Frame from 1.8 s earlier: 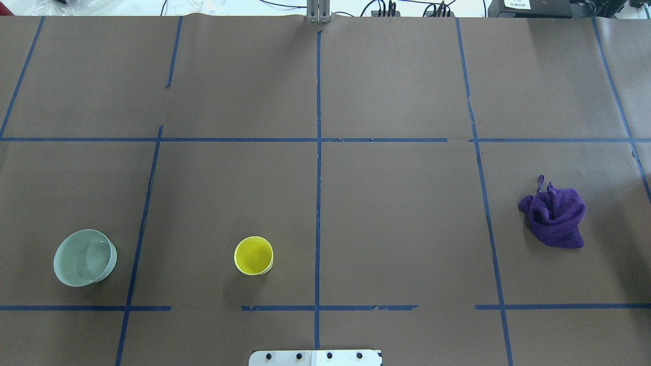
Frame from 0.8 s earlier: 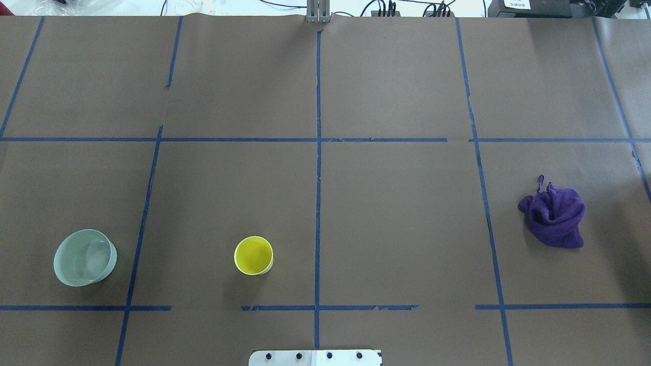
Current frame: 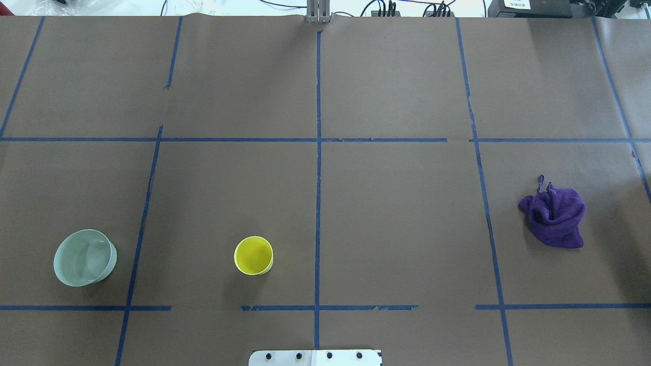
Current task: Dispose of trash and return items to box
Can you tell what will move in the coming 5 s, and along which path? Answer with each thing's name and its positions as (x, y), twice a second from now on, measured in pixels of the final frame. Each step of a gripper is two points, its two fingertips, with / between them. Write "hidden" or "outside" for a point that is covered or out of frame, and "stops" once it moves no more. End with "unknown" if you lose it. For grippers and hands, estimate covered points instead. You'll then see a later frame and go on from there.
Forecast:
yellow cup: (254, 255) (254, 255) (254, 255) (254, 255) (254, 255) (253, 253) (239, 231) (225, 209) (164, 179) (70, 149) hidden
robot's left gripper: outside outside (53, 187)/(85, 187) (163, 246)/(201, 237) (207, 258)/(249, 249) (213, 262)/(254, 254) (231, 264)/(254, 260) (247, 253)/(248, 253) (158, 182)/(160, 181) (11, 145)/(13, 146) outside
robot's right gripper: outside outside outside (647, 180)/outside (639, 182)/outside (639, 183)/outside (635, 179)/outside stops

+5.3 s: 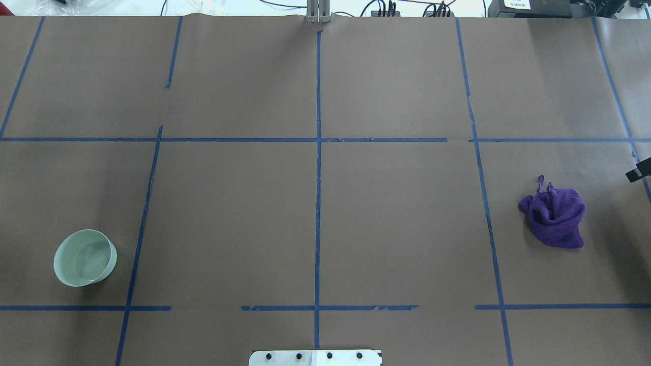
purple cloth: (553, 215) (553, 215) (553, 215) (553, 215) (553, 215) (553, 215) (553, 215) (553, 215) (554, 212) (556, 204) (559, 197)
robot's left gripper: outside outside outside outside outside outside outside outside/(6, 196) outside/(23, 202) stops
robot's right gripper: (631, 177)/outside (631, 177)/outside (630, 178)/outside (631, 178)/outside (631, 178)/outside (631, 178)/outside (629, 177)/outside (616, 177)/(646, 171) (565, 193)/(597, 193) (551, 209)/(578, 213) (560, 202)/(562, 202)

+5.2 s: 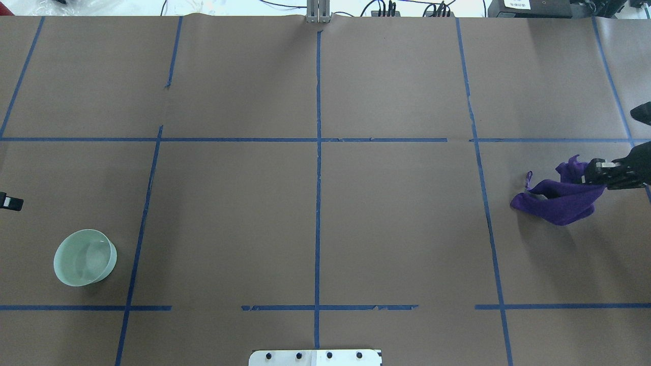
pale green bowl: (85, 257) (85, 257) (85, 257) (85, 257) (85, 257) (85, 257) (85, 257) (86, 257) (81, 257) (39, 256) hidden
robot's left gripper: outside/(22, 206) outside/(19, 209) outside/(21, 211) outside/(22, 214) (16, 239)/(48, 245) (18, 251)/(54, 255) (34, 257)/(70, 259) (57, 260)/(86, 260) (73, 259)/(76, 259) (35, 256)/(36, 256) outside
robot's right gripper: (574, 186)/(577, 186) outside outside outside outside outside outside outside outside stops

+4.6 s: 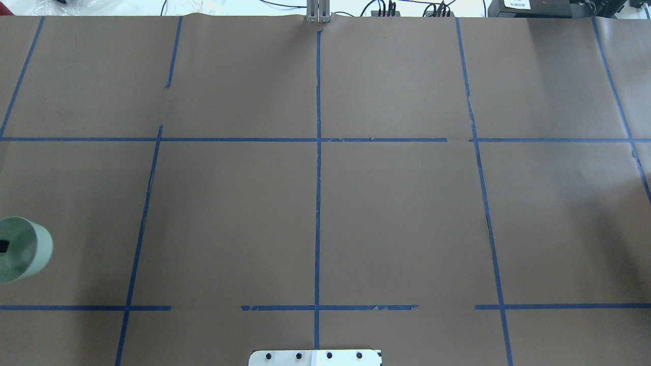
robot's left gripper: (14, 249)/(15, 249) outside outside outside outside outside outside outside outside outside outside

